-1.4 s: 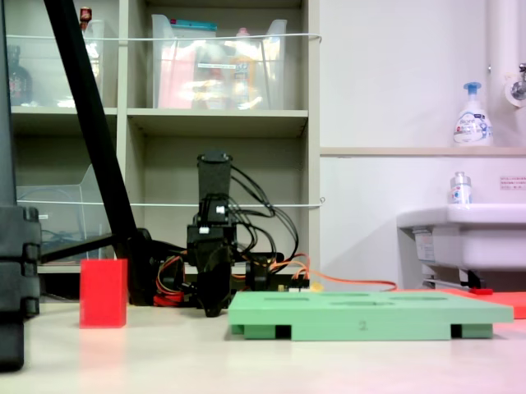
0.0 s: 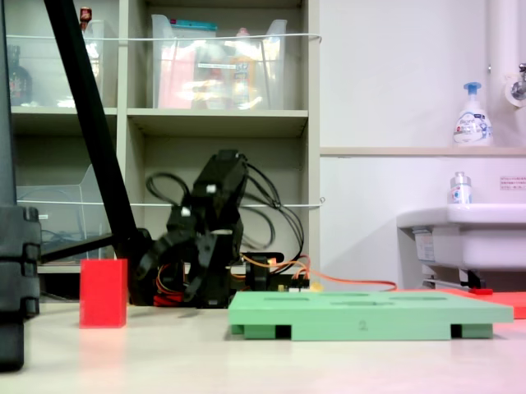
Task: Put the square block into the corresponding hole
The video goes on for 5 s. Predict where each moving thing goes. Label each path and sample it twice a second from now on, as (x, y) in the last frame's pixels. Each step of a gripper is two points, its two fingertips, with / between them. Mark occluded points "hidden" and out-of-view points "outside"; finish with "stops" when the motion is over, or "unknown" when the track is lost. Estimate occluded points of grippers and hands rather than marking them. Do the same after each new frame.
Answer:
red square block: (104, 293) (104, 293) (104, 293) (108, 292) (113, 290) (118, 289) (136, 280) (260, 208) (290, 251) (293, 261) (292, 270)
black robot gripper: (139, 276)/(187, 300) (108, 250)/(176, 279) (76, 224)/(165, 259) (76, 239)/(158, 266) (83, 264)/(152, 280) (90, 289)/(145, 294) (111, 280)/(166, 284) (236, 202)/(288, 209) (264, 251)/(317, 254) (267, 261)/(319, 264) (267, 271)/(318, 273)

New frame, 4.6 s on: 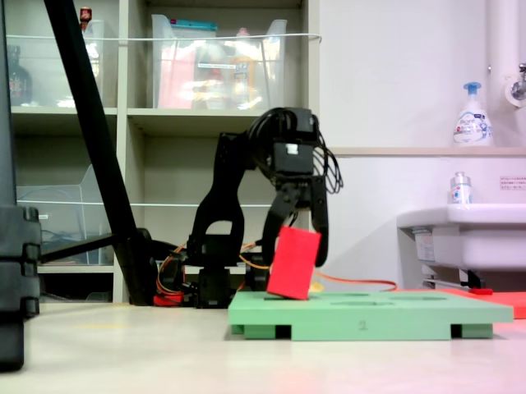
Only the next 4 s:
red square block: (293, 263) (292, 272) (293, 284) (285, 293) stops
black robot gripper: (268, 263)/(319, 266) (266, 273)/(317, 275) (266, 285)/(317, 287) (240, 277)/(313, 297) (227, 187)/(315, 218) (185, 83)/(239, 141) (168, 204)/(205, 232) (207, 315)/(213, 315) (205, 315)/(211, 315)

